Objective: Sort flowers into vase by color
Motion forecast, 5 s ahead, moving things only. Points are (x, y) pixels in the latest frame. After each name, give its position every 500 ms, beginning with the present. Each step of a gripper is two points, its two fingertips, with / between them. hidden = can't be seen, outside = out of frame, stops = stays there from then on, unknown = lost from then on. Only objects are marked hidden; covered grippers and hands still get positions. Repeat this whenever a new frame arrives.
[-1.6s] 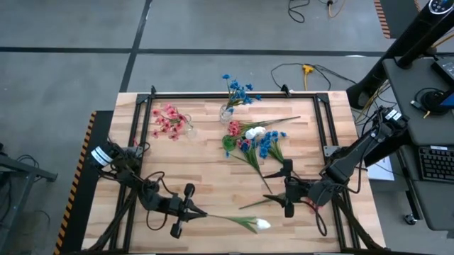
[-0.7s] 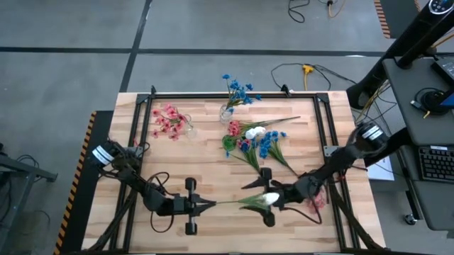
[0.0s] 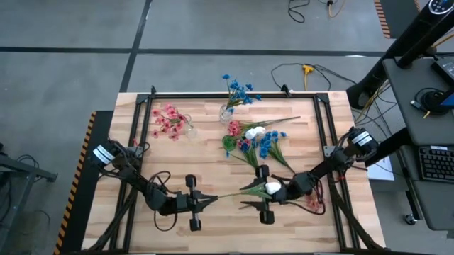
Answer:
white tulip: (254, 191) (253, 187) (251, 182) (244, 173) (237, 163) (229, 154) (226, 141) (225, 134) stops
robot's left gripper: (218, 198)/(218, 198) (219, 193)/(219, 193) (217, 183)/(220, 194) (219, 196)/(219, 209) (208, 179)/(210, 189) (206, 176)/(209, 186) (206, 174)/(209, 184) stops
robot's right gripper: (241, 200)/(240, 190) (239, 192)/(239, 192) (239, 182)/(239, 182) (253, 162)/(253, 162) (238, 149)/(238, 149) (222, 145)/(222, 145) (219, 130)/(219, 130) (220, 128)/(220, 128) (219, 126)/(219, 126) (220, 129)/(220, 129) (220, 130)/(220, 129)

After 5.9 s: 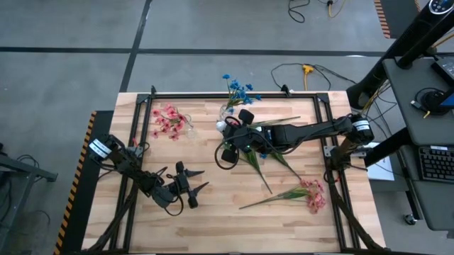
robot's left gripper: (205, 172)/(208, 182) (205, 172)/(208, 182) (205, 172)/(208, 182) (205, 172)/(208, 182) (214, 167)/(219, 176) (221, 144)/(226, 153) (224, 134)/(229, 143) (230, 132)/(234, 139) (230, 133)/(231, 135) (229, 129)/(229, 129) (229, 131)/(229, 131)
robot's right gripper: (221, 131)/(221, 130) (221, 133)/(223, 128) (221, 135)/(226, 125) (223, 136)/(228, 123) (226, 137)/(231, 124) (226, 137)/(232, 124) (227, 136)/(233, 122) (229, 137)/(234, 124) (230, 140)/(235, 126) (235, 140)/(240, 125) (235, 141)/(240, 126)

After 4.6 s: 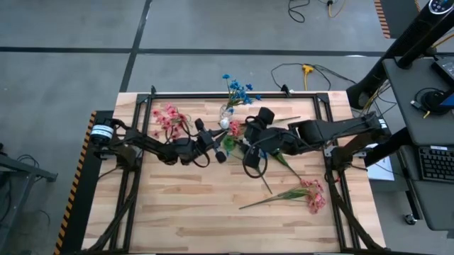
white tulip: (226, 132) (227, 132) (229, 134) (232, 139) stops
robot's left gripper: (229, 129)/(229, 129) (229, 131)/(229, 131) (229, 130)/(230, 132) (226, 132)/(232, 141) (220, 143)/(226, 155) (210, 182)/(212, 196) (202, 196)/(202, 211) (197, 198)/(198, 211) (198, 194)/(199, 207) (198, 190)/(200, 204) (198, 189)/(201, 202)
robot's right gripper: (235, 141)/(240, 126) (235, 141)/(240, 126) (235, 141)/(240, 127) (237, 142)/(243, 128) (244, 139)/(250, 124) (265, 153)/(271, 140) (279, 166)/(287, 154) (282, 164)/(290, 154) (281, 158)/(288, 150) (276, 162)/(283, 154) (279, 160)/(280, 158)

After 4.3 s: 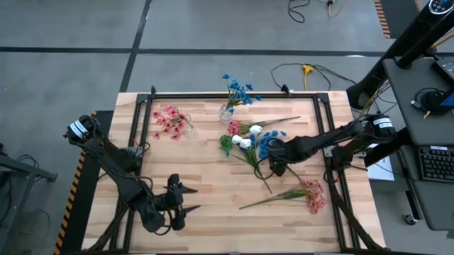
blue flower bunch: (275, 150) (275, 148) (275, 146) (275, 134) (275, 116) (270, 118) (262, 134) (251, 149) (238, 163) (224, 178) (229, 175)
robot's left gripper: (198, 192)/(200, 205) (198, 190)/(200, 203) (198, 188)/(201, 201) (203, 190)/(205, 204) (205, 190)/(207, 205) (206, 188)/(208, 203) (215, 188)/(216, 204) (223, 180)/(225, 196) (226, 182)/(227, 198) (226, 189)/(226, 193) (226, 192)/(226, 192)
robot's right gripper: (279, 161)/(286, 152) (277, 162)/(281, 157) (281, 158)/(282, 157) (279, 140)/(279, 140) (279, 125)/(280, 124) (276, 116)/(277, 115) (274, 128)/(274, 127) (245, 173)/(245, 172) (228, 184)/(228, 183) (222, 187)/(222, 186) (224, 183)/(224, 178)

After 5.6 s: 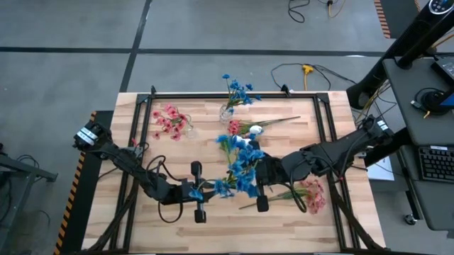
blue flower bunch: (235, 172) (236, 170) (233, 171) (237, 150) (221, 98) (216, 64) (227, 70) (238, 86) (244, 93) (250, 100) (244, 116)
robot's left gripper: (226, 188)/(226, 188) (226, 184)/(226, 184) (226, 183)/(226, 184) (218, 175)/(222, 186) (213, 189)/(214, 202) (212, 188)/(213, 201) (215, 157)/(216, 170) (217, 151)/(218, 164) (223, 189)/(223, 203) (221, 188)/(222, 202) (219, 179)/(220, 193)
robot's right gripper: (228, 185)/(227, 173) (226, 186)/(225, 175) (225, 181)/(225, 180) (226, 169)/(226, 168) (216, 106)/(216, 105) (211, 81)/(211, 80) (230, 76)/(230, 75) (236, 111)/(236, 110) (253, 110)/(253, 109) (253, 112)/(253, 111) (244, 121)/(244, 120)

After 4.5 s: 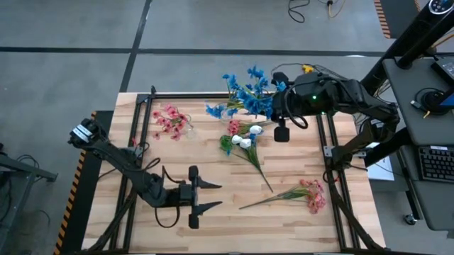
white tulip: (233, 141) hidden hidden hidden hidden hidden hidden (233, 141) (233, 141) (229, 138) (225, 134)
blue flower bunch: (250, 100) (244, 116) (237, 131) (228, 139) (218, 144) (210, 149) (211, 152) (212, 163) (209, 178) (210, 183) (208, 183)
robot's left gripper: (221, 188)/(222, 202) (219, 179)/(220, 193) (211, 152)/(214, 166) (212, 151)/(217, 167) (218, 155)/(221, 164) (219, 159)/(219, 159) (219, 160)/(219, 160) (223, 168)/(223, 168) (225, 182)/(225, 182) stops
robot's right gripper: (253, 112)/(253, 111) (244, 121)/(244, 120) (233, 139)/(233, 138) (212, 158)/(211, 157) (210, 160)/(209, 158) (210, 160)/(209, 158) (212, 164)/(210, 155) (233, 160)/(229, 146) (237, 177)/(233, 165) (229, 184)/(226, 172) (231, 185)/(228, 173)

